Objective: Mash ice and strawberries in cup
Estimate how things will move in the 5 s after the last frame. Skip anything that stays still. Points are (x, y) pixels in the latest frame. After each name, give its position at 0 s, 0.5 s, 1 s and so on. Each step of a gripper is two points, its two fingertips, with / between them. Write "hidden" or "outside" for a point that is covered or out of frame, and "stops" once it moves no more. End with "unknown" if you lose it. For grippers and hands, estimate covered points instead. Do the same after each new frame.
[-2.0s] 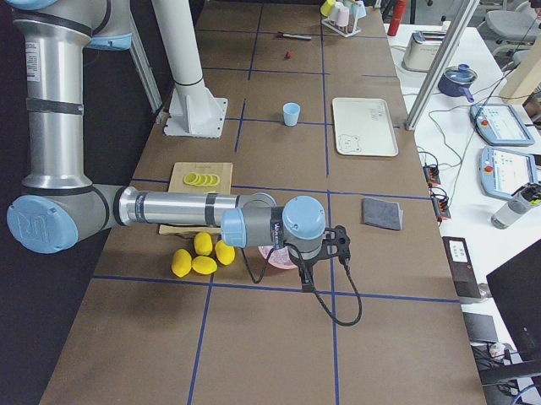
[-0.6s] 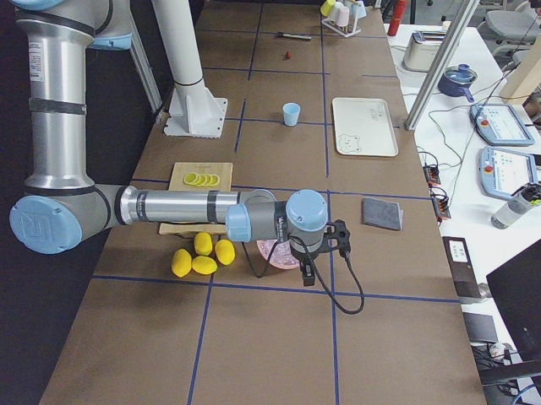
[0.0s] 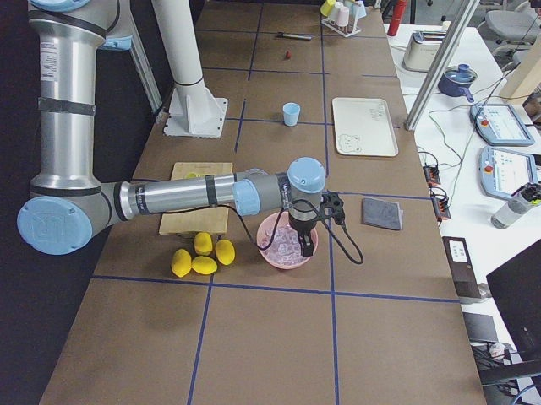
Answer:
clear ice cube: (290, 251) (290, 251) (290, 251) (290, 251) (290, 251) (290, 251) (290, 251) (290, 251) (290, 250) (289, 247) (293, 226)
robot's right gripper: (298, 228)/(305, 254) (294, 226)/(300, 247) (288, 232)/(293, 249) (285, 238)/(291, 253) (282, 237)/(288, 251) (281, 239)/(287, 252) (282, 242)/(287, 254) (280, 243)/(286, 254) (280, 243)/(285, 254) (280, 245)/(284, 253) (285, 232)/(288, 237)

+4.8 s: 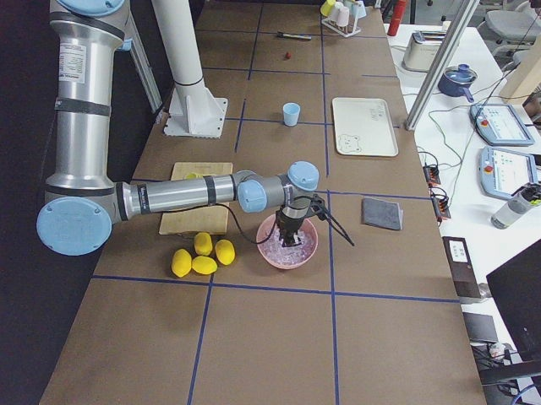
clear ice cube: (288, 245) (298, 205) (307, 166) (306, 131) (296, 104) (294, 104) (291, 104) (290, 105) hidden hidden hidden
robot's right gripper: (282, 241)/(284, 246) (289, 214)/(292, 220) (308, 167)/(310, 172) (304, 122)/(304, 126) (296, 101)/(296, 104) (293, 97)/(293, 100) (291, 101)/(290, 104) (291, 101)/(290, 104) (291, 101)/(290, 105) (292, 96)/(291, 106) (296, 91)/(294, 105)

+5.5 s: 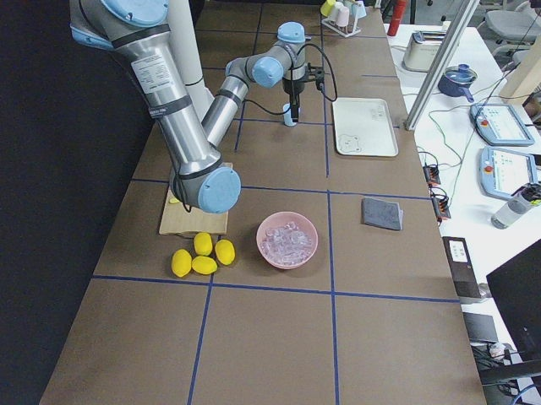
robot's right gripper: (295, 105)/(295, 122) (296, 139)/(298, 157) (287, 172)/(294, 192) (282, 202)/(291, 223) (280, 217)/(287, 237) (279, 225)/(285, 242) (274, 227)/(280, 242) stops

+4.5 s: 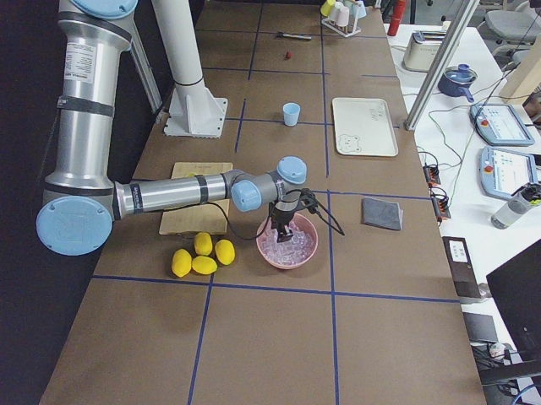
clear ice cube: (282, 240) (283, 240) (283, 239) (291, 219) (301, 191) (307, 142) (300, 122) (292, 104) stops
robot's right gripper: (274, 228)/(279, 241) (274, 230)/(279, 242) (276, 233)/(279, 239) (281, 224)/(283, 229) (297, 187)/(299, 192) (305, 138)/(306, 143) (293, 106)/(293, 110) (289, 97)/(289, 100) stops

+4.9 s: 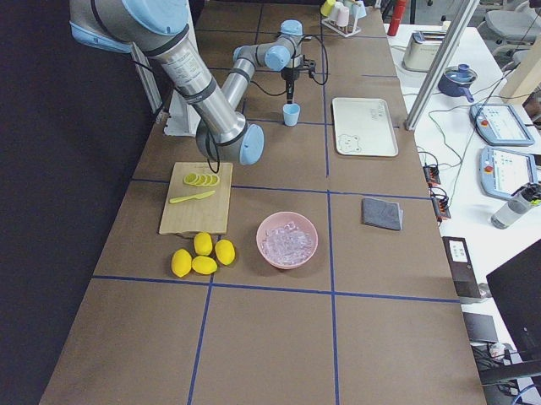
robot's right gripper: (289, 99)/(289, 104) (290, 98)/(290, 104) (290, 93)/(290, 104) (294, 87)/(294, 101) (296, 103)/(297, 119) (298, 139)/(303, 158) (299, 182)/(304, 204) (301, 211)/(305, 234) (297, 222)/(302, 245) (295, 225)/(300, 246) (294, 229)/(297, 245)

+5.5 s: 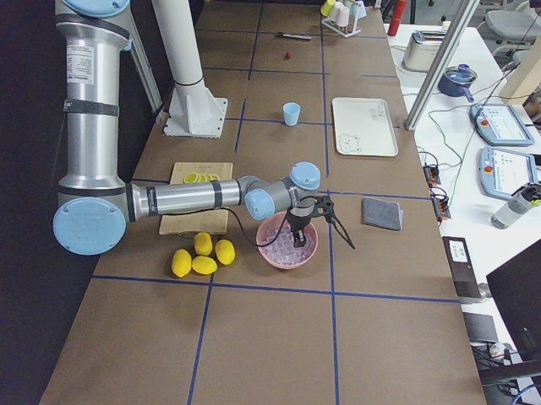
clear ice cube: (298, 246) (298, 245) (300, 234) (306, 203) (312, 172) (306, 138) (298, 107) (292, 104) (292, 104) hidden hidden
robot's right gripper: (293, 231)/(296, 246) (293, 233)/(296, 246) (294, 236)/(295, 241) (298, 222)/(299, 227) (310, 176)/(312, 181) (304, 125)/(305, 129) (297, 103)/(297, 107) (293, 101)/(293, 104) stops

